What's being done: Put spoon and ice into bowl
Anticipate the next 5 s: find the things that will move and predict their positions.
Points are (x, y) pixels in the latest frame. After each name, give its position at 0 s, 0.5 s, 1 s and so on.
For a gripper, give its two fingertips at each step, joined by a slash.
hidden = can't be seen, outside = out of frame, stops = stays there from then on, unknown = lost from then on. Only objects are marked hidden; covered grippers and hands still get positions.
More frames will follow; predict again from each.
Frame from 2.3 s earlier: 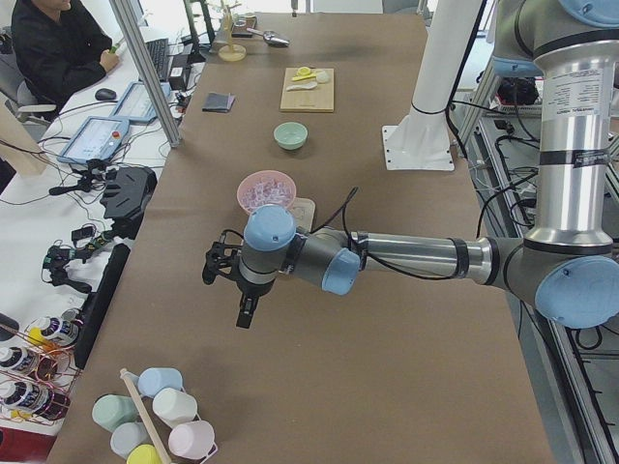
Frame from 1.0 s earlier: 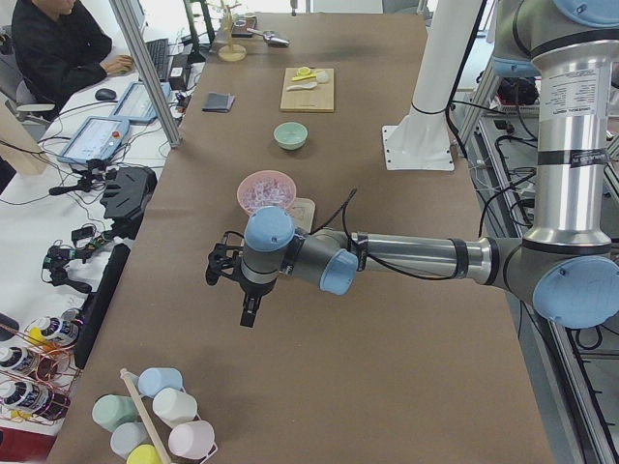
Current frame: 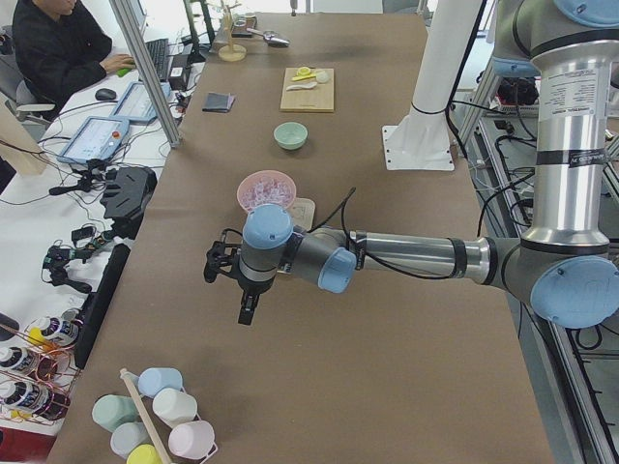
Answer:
left gripper: (241, 323)/(249, 325) (235, 311)/(242, 313) (229, 299)/(236, 301) (229, 277)/(236, 280) (234, 247)/(240, 250) (239, 217)/(244, 219) (247, 194)/(252, 196) (253, 187)/(258, 189) (251, 194)/(257, 196) (250, 201)/(255, 203) (251, 202)/(256, 204)

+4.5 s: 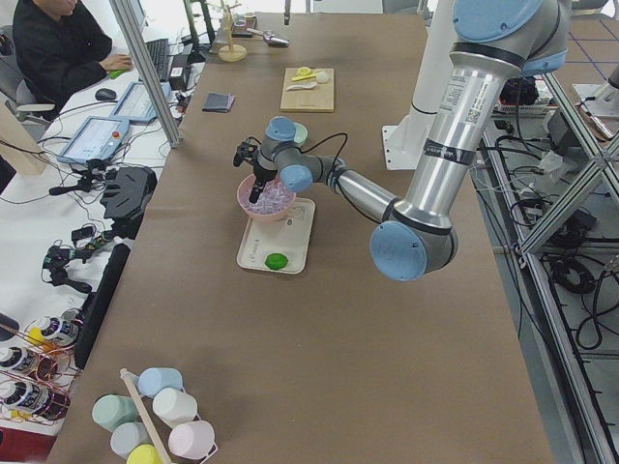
clear ice cube: (256, 204) (256, 204) (256, 204) (257, 202) (257, 198) (257, 190) (256, 181) (260, 160) (264, 139) (270, 134) (276, 133)
left gripper: (250, 201)/(255, 203) (251, 202)/(257, 204) (253, 203)/(258, 205) (254, 202)/(259, 204) (254, 198)/(259, 200) (254, 190)/(259, 192) (254, 181)/(259, 183) (258, 160)/(264, 162) (261, 139)/(268, 140) (267, 134)/(274, 135) (273, 133)/(280, 134)
right gripper: (285, 25)/(288, 25) (285, 26)/(288, 26) (285, 26)/(287, 26) (284, 26)/(287, 26) (284, 27)/(287, 27) (284, 29)/(287, 29) (283, 31)/(286, 31) (286, 48)/(289, 48) (289, 65)/(292, 65) (292, 76)/(295, 76) (295, 85)/(298, 85)

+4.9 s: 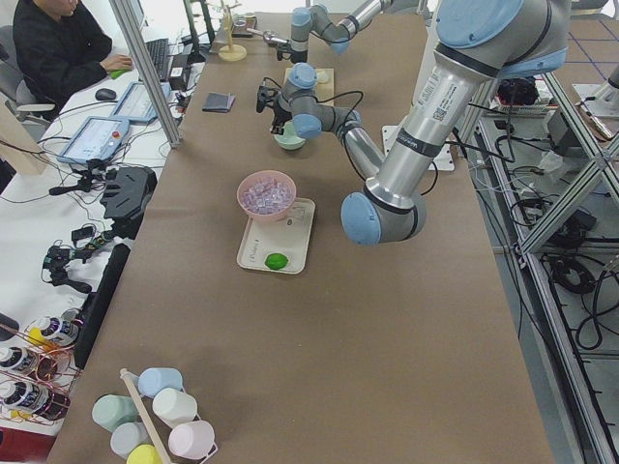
clear ice cube: (276, 133) (281, 134) (286, 134) (291, 134) (291, 137) (291, 139) (291, 140) (291, 140) hidden hidden hidden
left gripper: (272, 133)/(280, 134) (277, 134)/(285, 135) (282, 134)/(290, 135) (287, 134)/(296, 135) (289, 134)/(297, 136) (290, 134)/(298, 136) (276, 140)/(283, 143) (248, 152)/(253, 155) (238, 171)/(243, 174) (229, 173)/(234, 176) (221, 170)/(226, 173)
right gripper: (296, 85)/(299, 85) (292, 84)/(295, 83) (288, 82)/(292, 82) (284, 81)/(288, 80) (281, 82)/(285, 81) (278, 83)/(282, 82) (276, 87)/(280, 86) (276, 94)/(280, 93) (271, 105)/(275, 104) (271, 115)/(275, 114) (273, 125)/(277, 124)

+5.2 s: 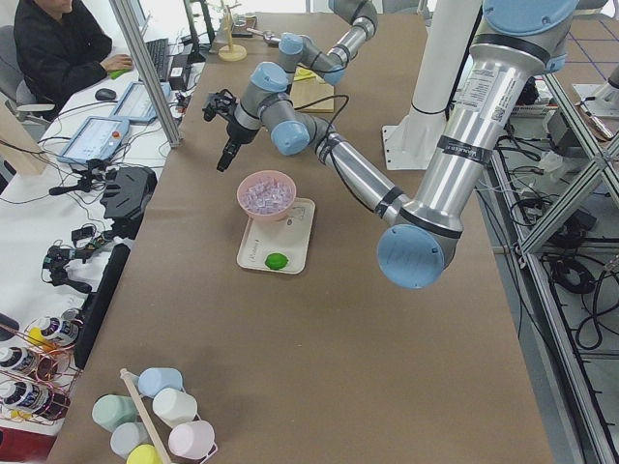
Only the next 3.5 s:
left gripper: (218, 169)/(222, 172) (212, 202)/(218, 205) (207, 234)/(213, 239) (217, 273)/(224, 277) (237, 312)/(246, 315) (246, 323)/(255, 326) (255, 334)/(264, 336) (258, 337)/(267, 339)
right gripper: (274, 129)/(278, 128) (271, 94)/(274, 93) (267, 59)/(271, 58) outside outside outside outside outside

